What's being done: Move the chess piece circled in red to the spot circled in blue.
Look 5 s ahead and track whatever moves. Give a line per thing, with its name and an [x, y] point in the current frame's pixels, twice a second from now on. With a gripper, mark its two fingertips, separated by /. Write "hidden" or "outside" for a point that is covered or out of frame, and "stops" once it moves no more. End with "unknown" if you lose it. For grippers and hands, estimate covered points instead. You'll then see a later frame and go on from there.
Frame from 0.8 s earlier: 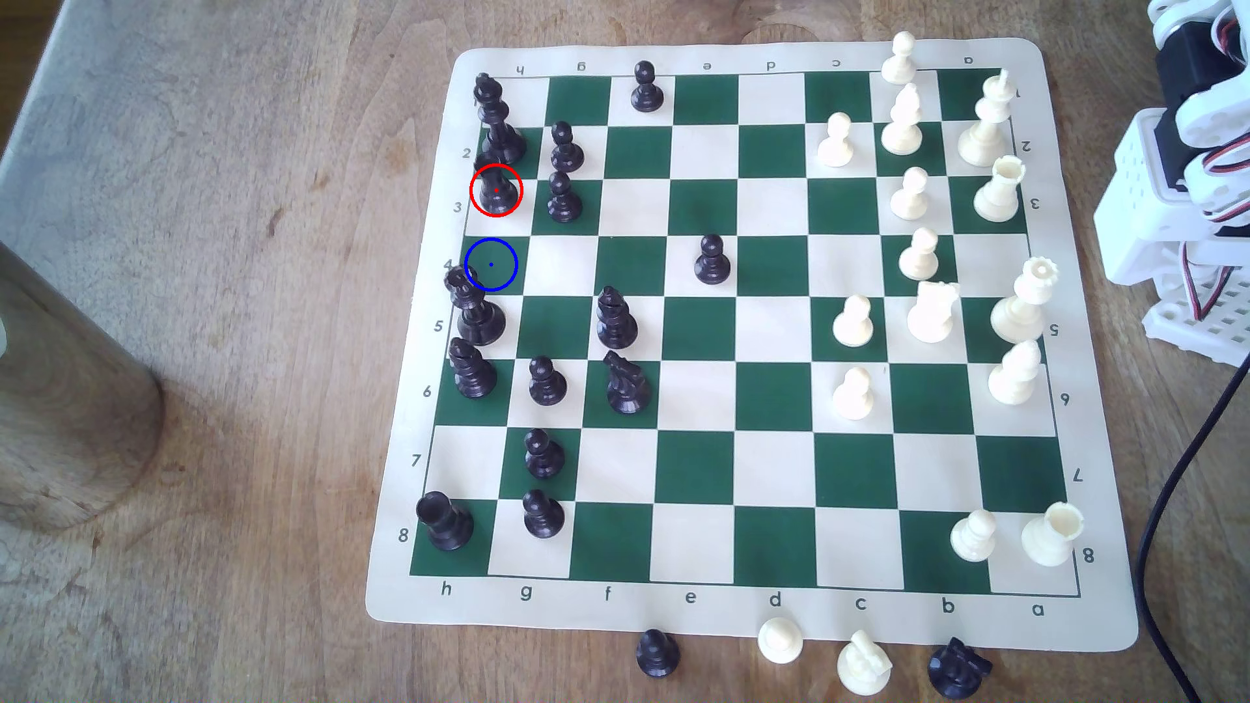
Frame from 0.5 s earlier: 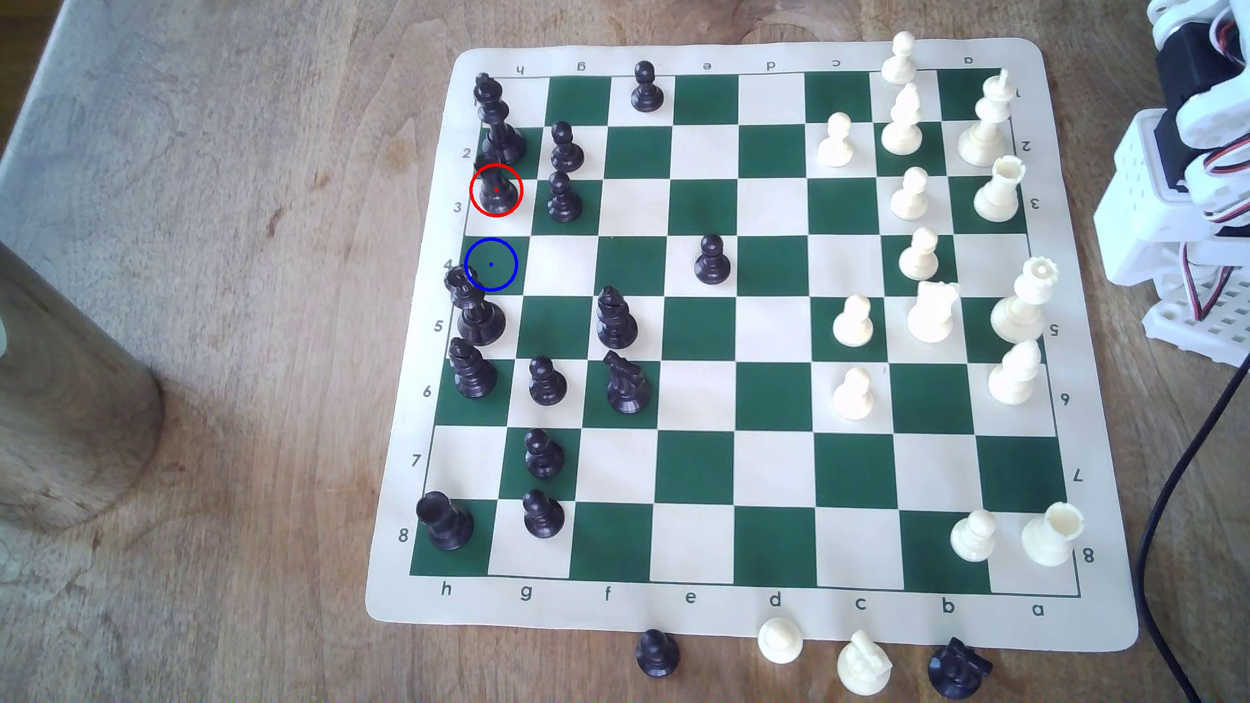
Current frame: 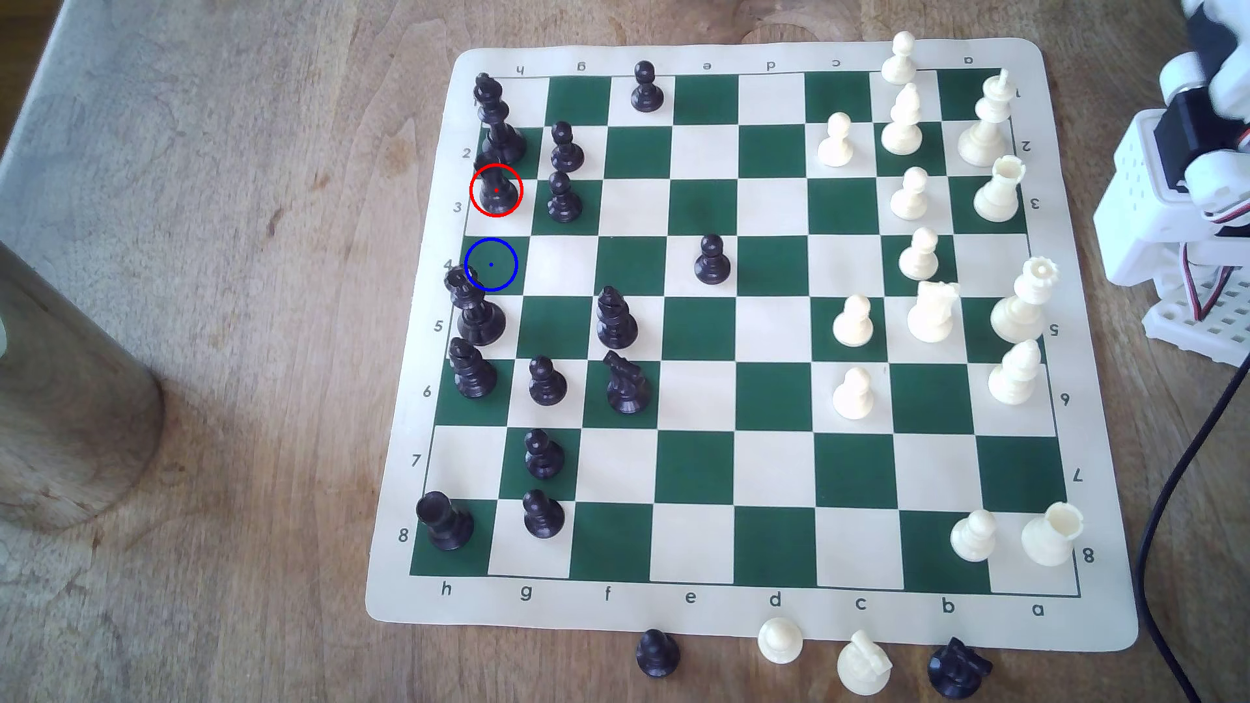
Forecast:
gripper: outside outside [801, 22]/outside [663, 63]/[671, 25] [556, 83]/[574, 52] [504, 108]/[527, 71] [487, 153]/[509, 115] [477, 153]/[499, 116] [481, 173]/[502, 136] [466, 173]/[486, 139] [472, 184]/[488, 157]

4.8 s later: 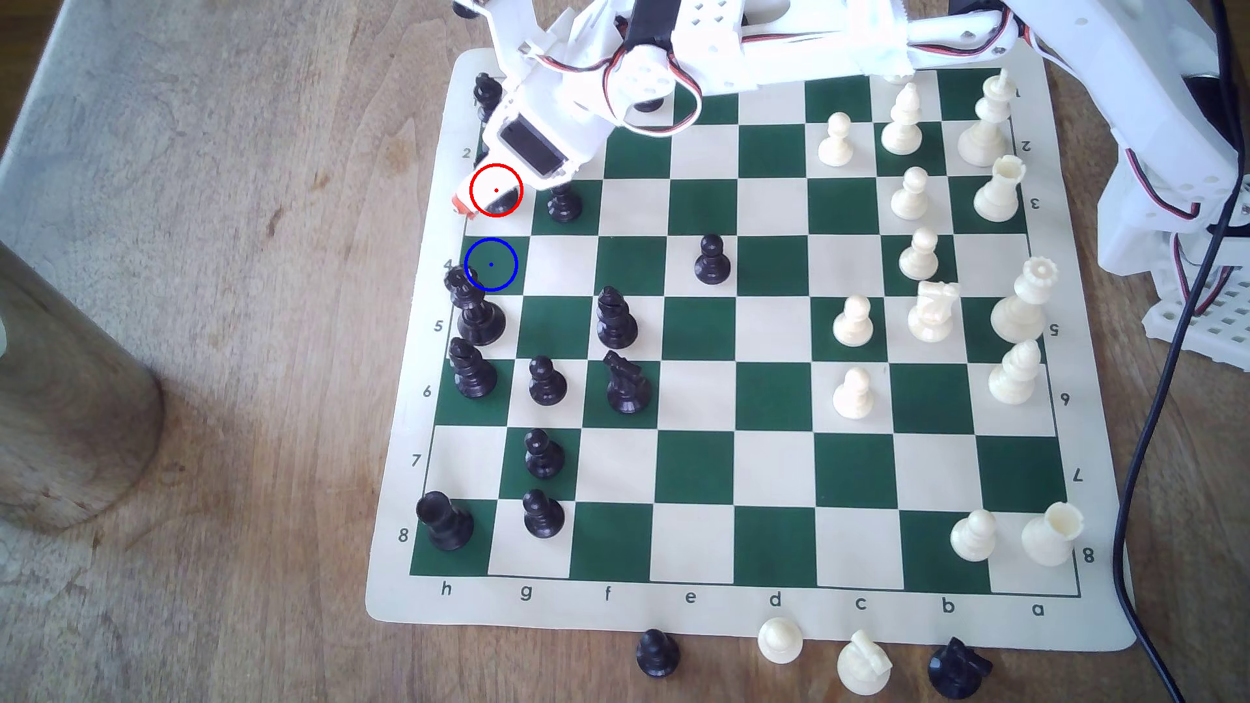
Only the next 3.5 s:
black chess piece: [496, 189] [481, 171] [467, 152] [458, 180] [463, 220] [471, 234] [482, 247] [490, 258]
gripper: [472, 184]/[492, 152] [472, 183]/[480, 170] [442, 155]/[447, 147] [435, 180]/[440, 171] [445, 238]/[448, 228] [446, 246]/[448, 236] [460, 255]/[463, 245] [469, 268]/[480, 232]

